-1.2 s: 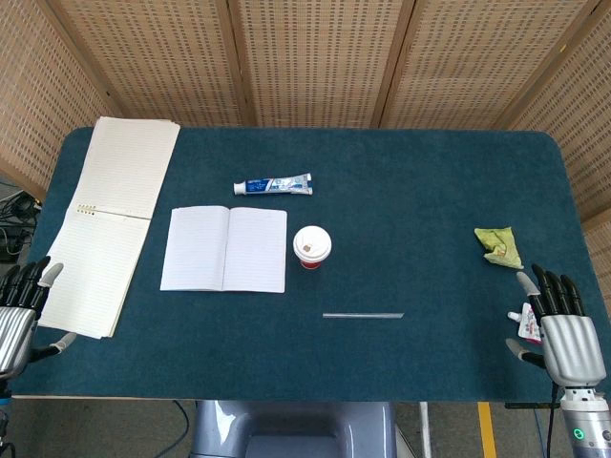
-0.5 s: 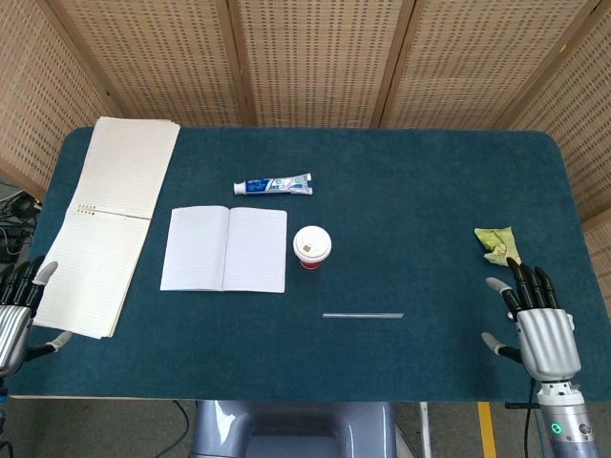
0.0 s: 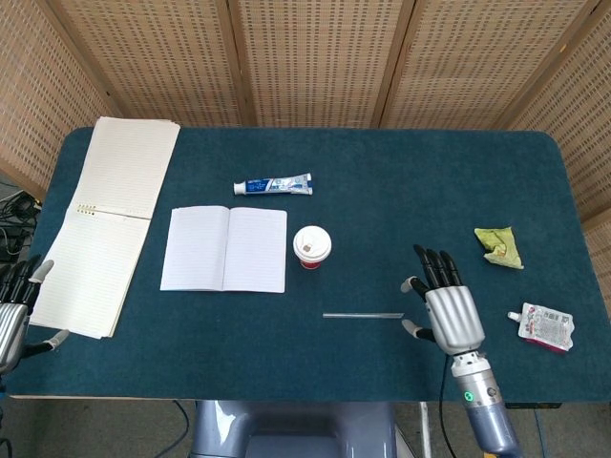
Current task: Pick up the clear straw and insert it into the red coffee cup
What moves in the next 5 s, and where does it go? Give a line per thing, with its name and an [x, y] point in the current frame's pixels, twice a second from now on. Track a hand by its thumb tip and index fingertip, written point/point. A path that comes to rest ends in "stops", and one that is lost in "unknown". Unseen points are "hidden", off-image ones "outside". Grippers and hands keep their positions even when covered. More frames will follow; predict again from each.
clear straw: [363, 316] [363, 316] [363, 316] [363, 316] [363, 316] [363, 314] [370, 288] [378, 258] [378, 203] [335, 196] [332, 203]
left hand: [67, 331]/[52, 261] [67, 330]/[51, 260] [69, 330]/[53, 260] [68, 329]/[52, 259] [68, 327]/[52, 257] [69, 326]/[53, 256] [69, 325]/[53, 256] [70, 325]/[53, 256] [76, 326]/[64, 258] [76, 324]/[64, 257] [80, 325]/[69, 258]
right hand: [404, 322]/[403, 289] [370, 313]/[371, 293] [351, 323]/[352, 305] [347, 321]/[347, 307] [344, 319]/[344, 307] [344, 318]/[344, 310] [353, 291]/[353, 284] [364, 257]/[365, 250] [376, 195]/[377, 187] [337, 186]/[336, 179] [333, 194]/[333, 187]

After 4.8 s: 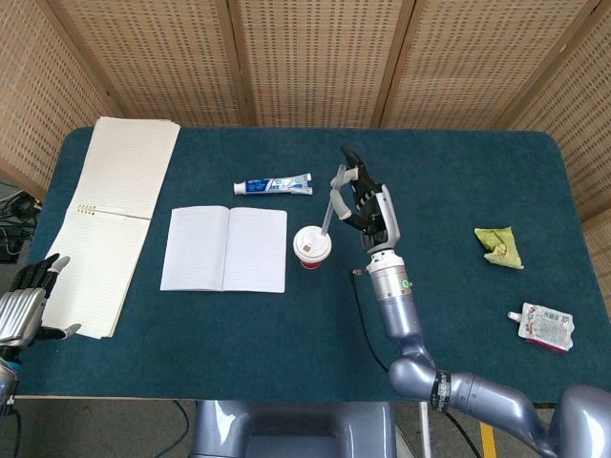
clear straw: [332, 200] [331, 207] [323, 218] [321, 223] [315, 227] [310, 228] [310, 228] [309, 231] [309, 236] [308, 245] [308, 246]
right hand: [333, 191]/[333, 184] [332, 198]/[333, 192] [324, 211]/[325, 203] [322, 217]/[323, 209] [315, 222]/[316, 214] [309, 223]/[310, 216] [309, 223]/[310, 216] [309, 226]/[309, 218] [309, 229]/[310, 219] [311, 234]/[312, 216] [337, 248]/[349, 200]

